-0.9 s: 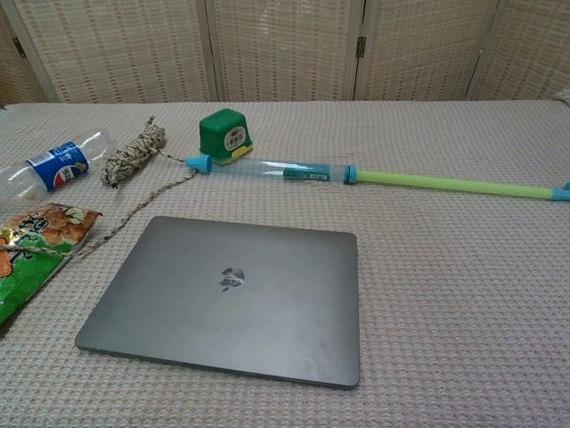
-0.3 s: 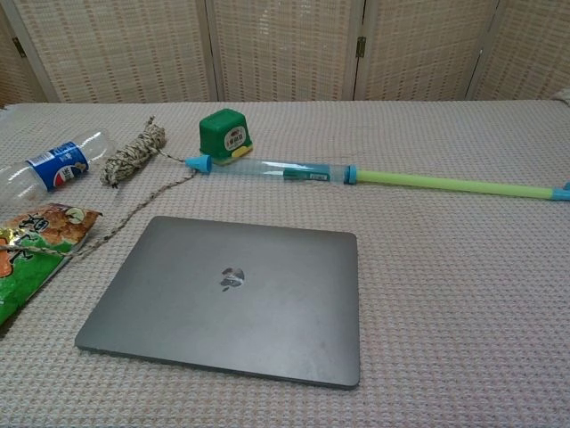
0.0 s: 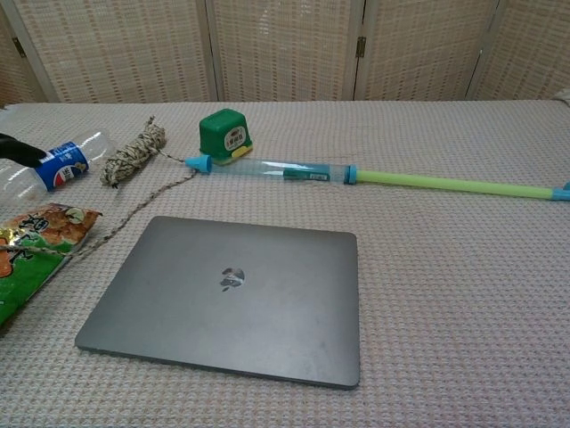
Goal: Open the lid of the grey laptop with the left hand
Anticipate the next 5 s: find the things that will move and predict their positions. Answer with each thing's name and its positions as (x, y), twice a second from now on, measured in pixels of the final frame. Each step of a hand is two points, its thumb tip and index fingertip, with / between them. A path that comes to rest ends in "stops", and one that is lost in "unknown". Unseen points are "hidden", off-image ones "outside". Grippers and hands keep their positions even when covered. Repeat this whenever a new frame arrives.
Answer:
grey laptop: (233, 296) (233, 296) (233, 296) (233, 296) (234, 294) (239, 283) (245, 268) (250, 251) (249, 246) (248, 242) (250, 239)
left robot hand: (0, 263)/(41, 164) (110, 327)/(200, 231) (189, 360)/(284, 276) (205, 370)/(294, 292) (208, 372)/(291, 295) (216, 357)/(286, 294) (226, 309)/(286, 259) (231, 251)/(282, 194) (229, 231)/(278, 171) (227, 230)/(276, 171) (228, 225)/(276, 167)
right robot hand: outside outside outside outside outside outside outside (568, 317)/(493, 287) (490, 317)/(402, 294) (403, 314)/(324, 299) (374, 320)/(303, 308)

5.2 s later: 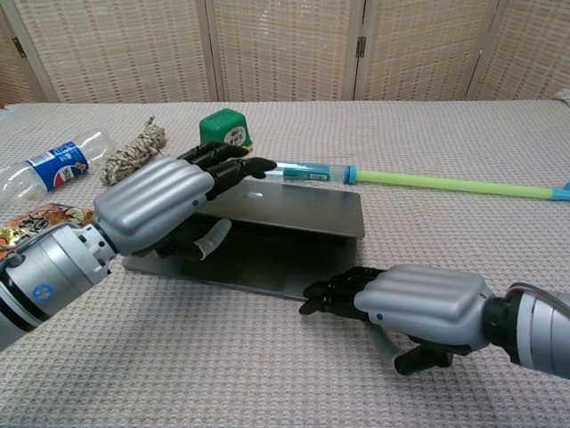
grey laptop: (250, 237) (252, 234) (252, 230) (252, 205) (252, 183) (251, 171) (251, 165) stops
left robot hand: (229, 222)/(276, 165) (232, 218)/(280, 163) (236, 188)/(280, 133) (235, 128)/(272, 78) (229, 95)/(253, 46) (208, 77)/(216, 24) (183, 68)/(177, 22) (160, 72)/(153, 27) (111, 86)/(114, 31) (30, 111)/(44, 39) outside
right robot hand: (369, 323)/(299, 311) (365, 324)/(297, 311) (363, 321)/(296, 307) (365, 313)/(299, 301) (363, 308)/(299, 297) (361, 306)/(297, 294) (360, 302)/(297, 291) (362, 296)/(299, 283) (403, 264)/(334, 244) (497, 200)/(419, 167) outside

